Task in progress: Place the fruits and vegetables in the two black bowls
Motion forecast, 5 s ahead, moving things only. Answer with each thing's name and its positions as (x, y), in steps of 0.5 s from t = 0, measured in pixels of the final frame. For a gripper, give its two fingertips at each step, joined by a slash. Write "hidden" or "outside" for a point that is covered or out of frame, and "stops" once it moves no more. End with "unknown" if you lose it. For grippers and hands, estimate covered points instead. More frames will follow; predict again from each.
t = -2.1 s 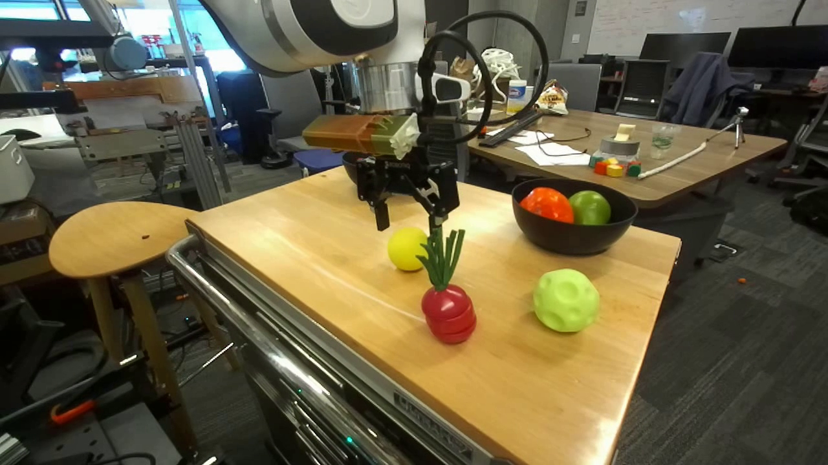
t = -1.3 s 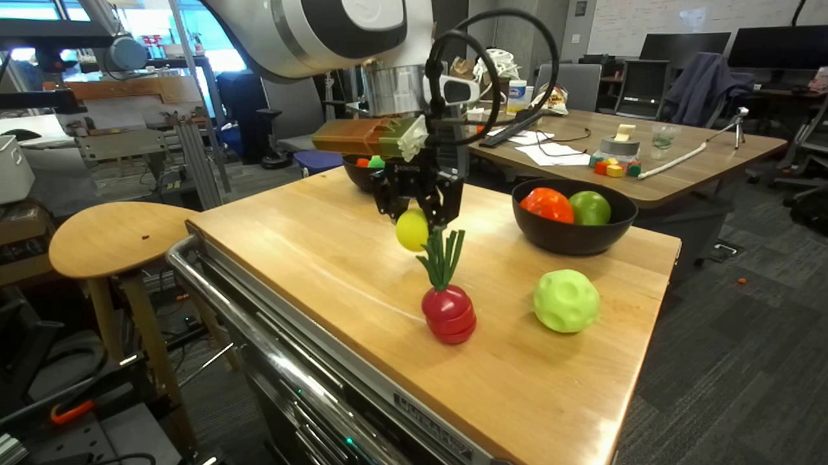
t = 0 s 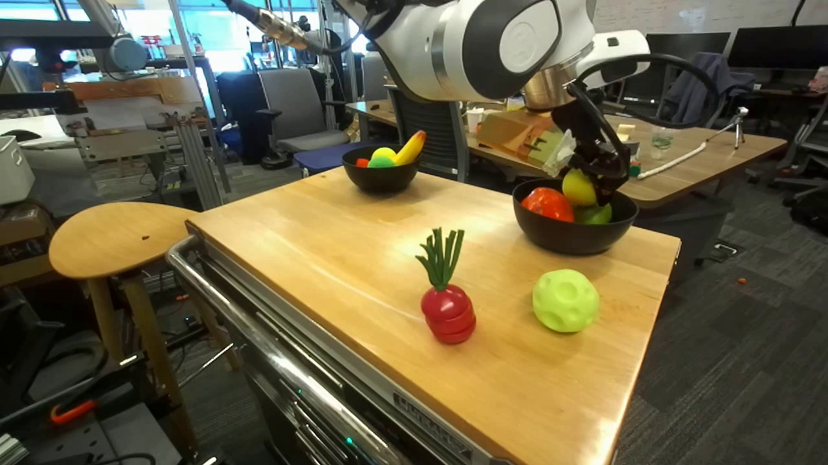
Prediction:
yellow lemon: (582, 186) (598, 211) (599, 213) (599, 213) (599, 213) (599, 213) (599, 213) (599, 213) hidden hidden hidden
light green dimpled ball: (565, 300) (565, 300) (565, 300) (565, 300) (565, 296) (564, 291) (572, 299) (590, 312) (593, 324) (584, 325) (560, 265)
gripper: (603, 202)/(575, 191) (621, 191)/(569, 173) (574, 218)/(510, 198) (566, 228)/(498, 208) (592, 279)/(522, 249) (590, 299)/(536, 267) (578, 301)/(555, 287) (609, 296)/(563, 277) (649, 310)/(566, 275) (617, 351)/(547, 304) (592, 300)/(548, 275)

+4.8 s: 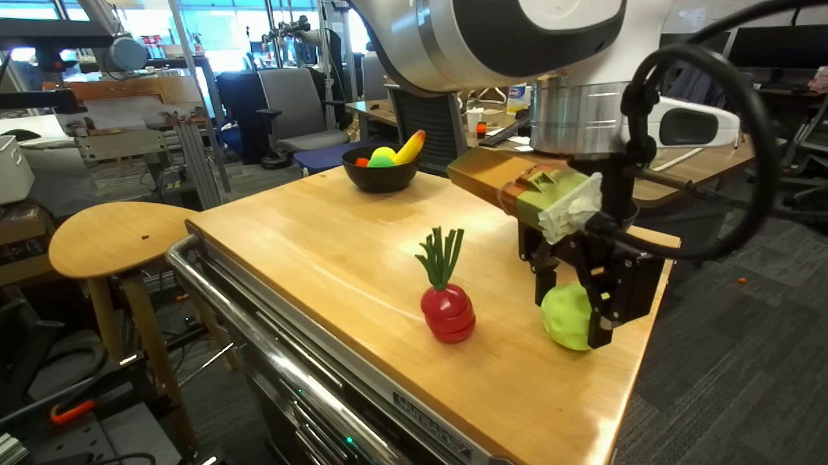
light green dimpled ball: (576, 315) (537, 189) (438, 145) (377, 158) (333, 84) (337, 17) (419, 43) (412, 59) (388, 83) (378, 102) (384, 120)
gripper: (600, 346)/(546, 307) (548, 202)/(518, 192) (438, 157)/(422, 153) (380, 164)/(367, 164) (327, 86)/(314, 89) (340, 25)/(327, 26) (421, 47)/(408, 47) (436, 59)/(425, 62) (386, 91)/(378, 95) (378, 111)/(370, 115) (380, 117)/(371, 121)

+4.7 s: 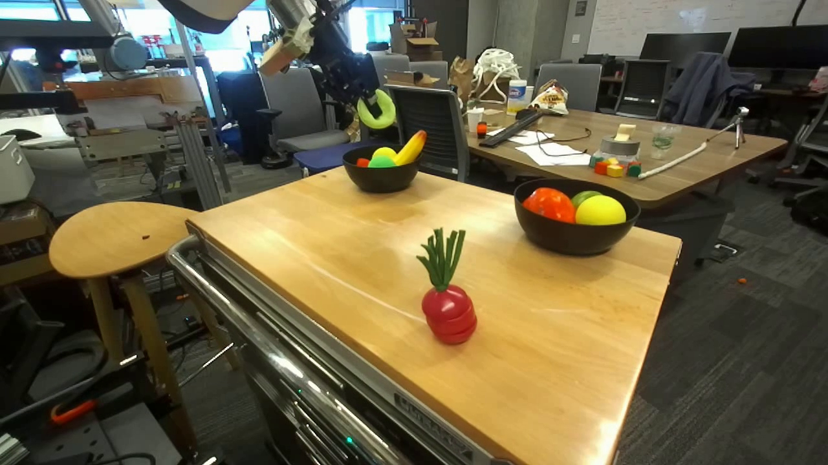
light green dimpled ball: (376, 108) (391, 130) (406, 151) (405, 150) (404, 149) (404, 149) (404, 149) (404, 149) (404, 149) hidden (404, 149)
gripper: (379, 115)/(370, 118) (383, 115)/(366, 122) (366, 89)/(330, 101) (360, 88)/(322, 100) (328, 62)/(290, 80) (346, 78)/(305, 87) (343, 85)/(302, 94) (424, 78)/(372, 87) (476, 212)/(407, 199) (476, 249)/(426, 238) (467, 249)/(457, 246)

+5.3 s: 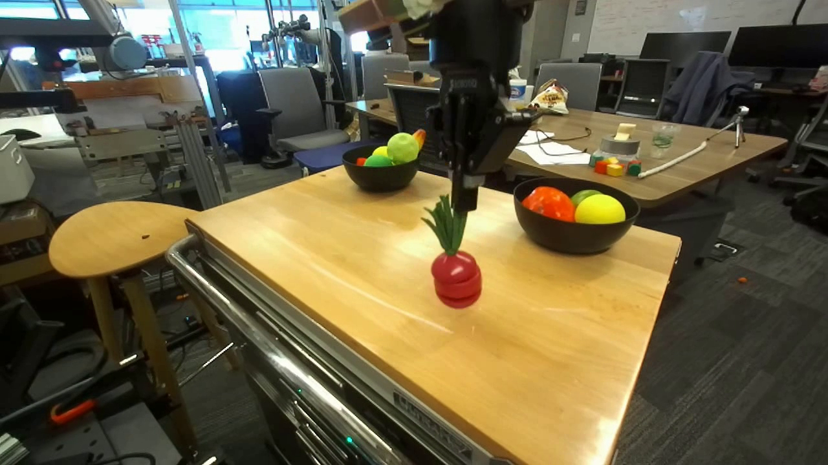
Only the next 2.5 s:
red radish with green leaves: (453, 258) (547, 81) (567, 77) (557, 120) (558, 127) (577, 134)
gripper: (467, 211)/(466, 210) (565, 14)/(564, 14) (584, 20)/(583, 19) (568, 81)/(568, 80) (568, 87)/(568, 87) (588, 92)/(588, 92)

